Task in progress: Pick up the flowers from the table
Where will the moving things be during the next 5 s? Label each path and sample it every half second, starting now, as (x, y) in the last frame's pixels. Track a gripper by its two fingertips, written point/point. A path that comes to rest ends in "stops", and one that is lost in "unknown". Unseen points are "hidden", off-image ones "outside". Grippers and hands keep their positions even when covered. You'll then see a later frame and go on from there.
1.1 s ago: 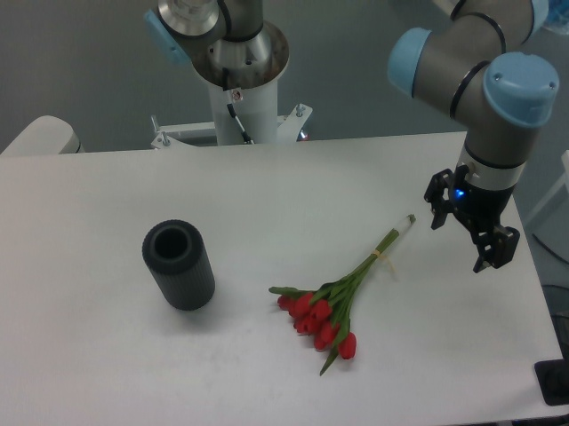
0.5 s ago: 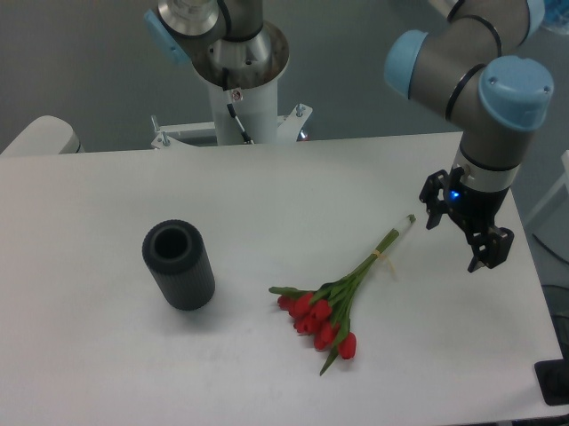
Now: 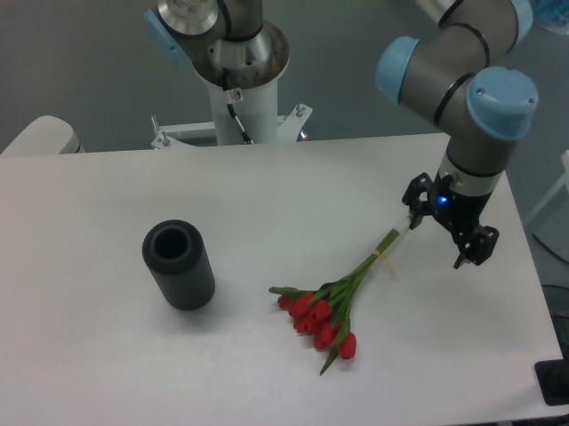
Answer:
gripper: (458, 264)/(418, 228) (420, 264)/(379, 236) (391, 273)/(350, 248) (368, 284)/(330, 258) (368, 287)/(330, 262) (359, 292)/(322, 266) (361, 295)/(325, 269) (354, 293)/(330, 276) (350, 290)/(338, 282) (350, 289)/(342, 283) (357, 299)/(348, 293)

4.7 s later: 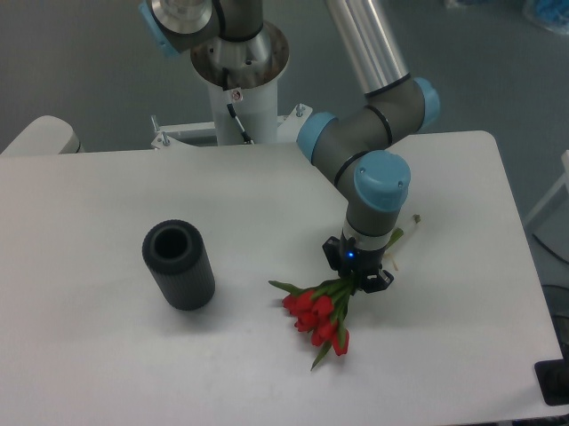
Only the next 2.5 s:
bouquet of red tulips: (333, 297) (321, 305) (314, 289) (308, 272) (292, 261) (280, 253)
gripper: (355, 290)/(346, 285) (345, 302)/(337, 297) (334, 292)/(324, 287) (328, 274)/(318, 269) (307, 266)/(296, 260) (294, 263)/(284, 256)

